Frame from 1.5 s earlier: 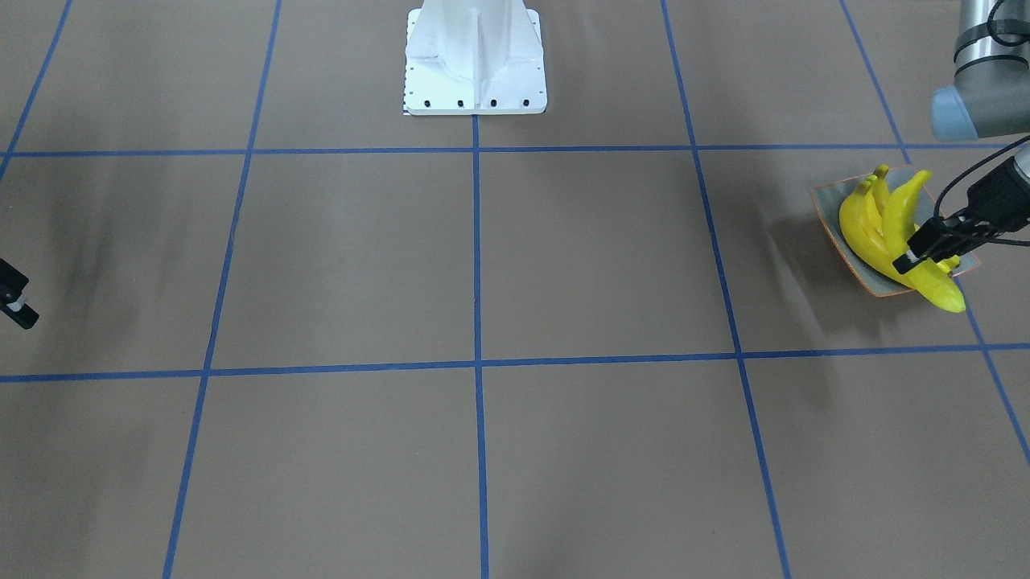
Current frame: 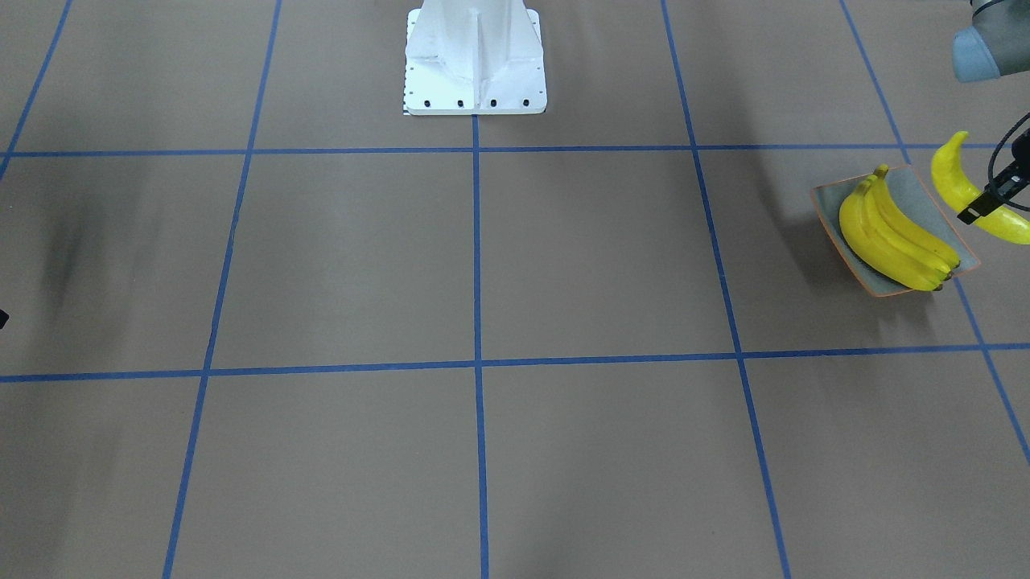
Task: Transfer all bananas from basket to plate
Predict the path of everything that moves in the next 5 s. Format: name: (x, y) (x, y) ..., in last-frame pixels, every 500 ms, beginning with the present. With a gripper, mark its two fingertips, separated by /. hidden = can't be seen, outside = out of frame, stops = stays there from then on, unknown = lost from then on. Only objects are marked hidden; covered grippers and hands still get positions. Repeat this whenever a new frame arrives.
yellow banana: (972, 196) (958, 196) (944, 195) (932, 196) (928, 203) (923, 209) stops
robot's left gripper: (976, 209)/(964, 220) (962, 206)/(949, 217) (945, 205)/(931, 216) (937, 206)/(924, 217) (934, 207)/(920, 218) (939, 204)/(914, 223) (940, 200)/(905, 225) (929, 205)/(889, 222) (968, 227)/(915, 228) outside/(985, 244) outside/(1007, 243)
robot's right gripper: (0, 324)/outside (1, 323)/outside outside outside outside outside outside outside outside outside outside

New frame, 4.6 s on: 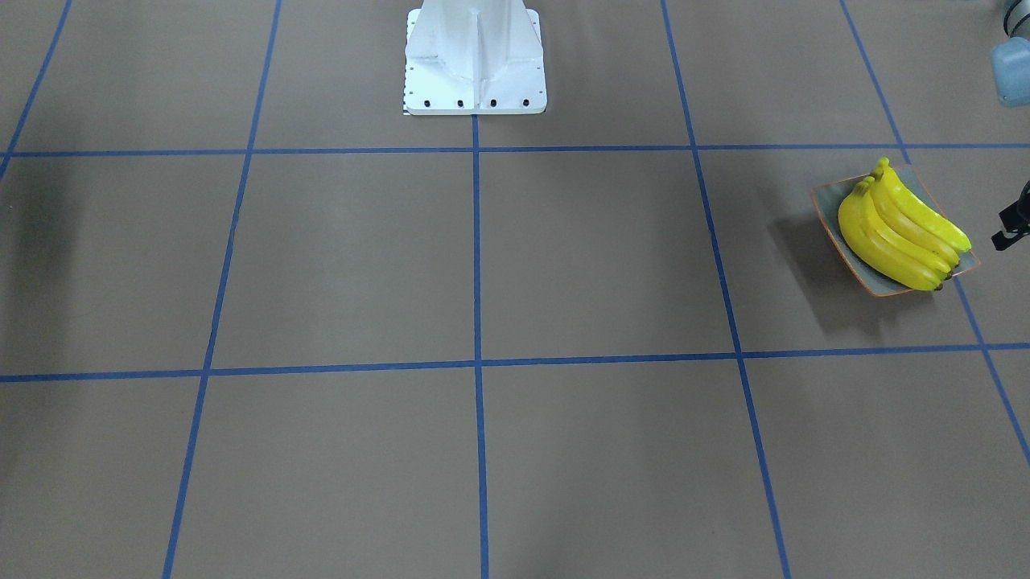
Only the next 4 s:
robot's left gripper: outside/(997, 245) outside/(1019, 244) outside outside outside stops

